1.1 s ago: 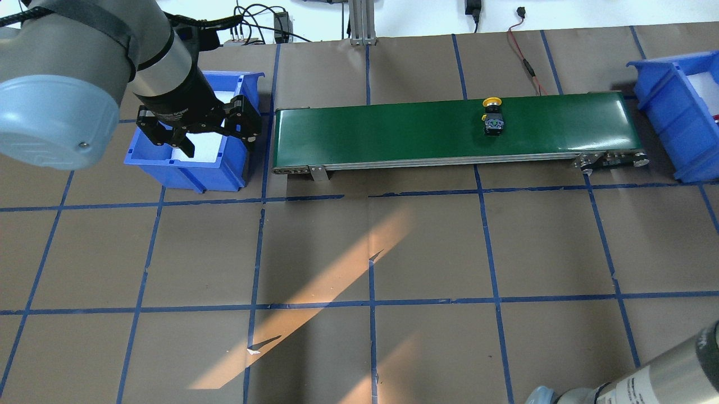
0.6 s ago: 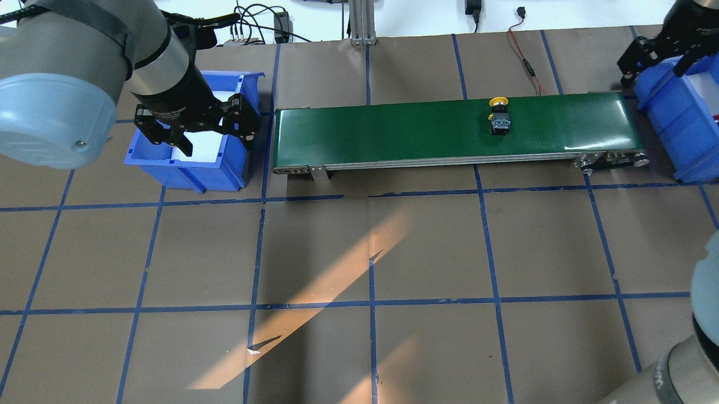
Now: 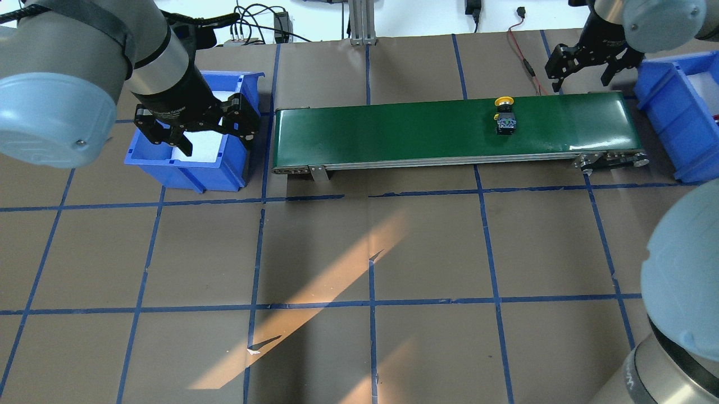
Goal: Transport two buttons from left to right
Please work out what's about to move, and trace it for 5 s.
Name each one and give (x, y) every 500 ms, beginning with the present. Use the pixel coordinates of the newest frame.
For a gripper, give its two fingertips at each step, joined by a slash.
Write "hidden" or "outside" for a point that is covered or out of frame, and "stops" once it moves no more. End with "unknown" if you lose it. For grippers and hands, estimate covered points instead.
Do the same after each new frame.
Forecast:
yellow-capped black push button: (504, 116) (512, 116) (518, 116) (525, 115) (537, 107) (595, 88) (659, 71) hidden hidden (711, 73) (702, 85)
robot's right gripper: (557, 88)/(602, 82) (518, 92)/(562, 88) (501, 106)/(543, 105) (507, 122)/(546, 121) (528, 120)/(547, 118) (568, 105)/(588, 102) (680, 77)/(702, 72) outside outside (708, 89)/outside (697, 98)/(718, 93)

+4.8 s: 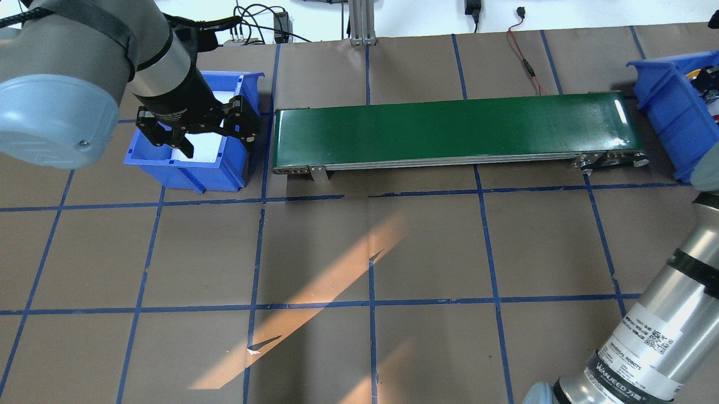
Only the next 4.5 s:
robot's left gripper: (195, 153)/(249, 147) (195, 153)/(249, 147) (195, 152)/(249, 146) (194, 152)/(248, 146) (193, 150)/(248, 144) (189, 147)/(245, 140) (181, 148)/(238, 140) stops
robot's right gripper: (699, 98)/(714, 94) (704, 86)/outside outside outside (628, 82)/(683, 73) (540, 63)/(598, 56) (508, 89)/(568, 86) (504, 91)/(564, 89) stops

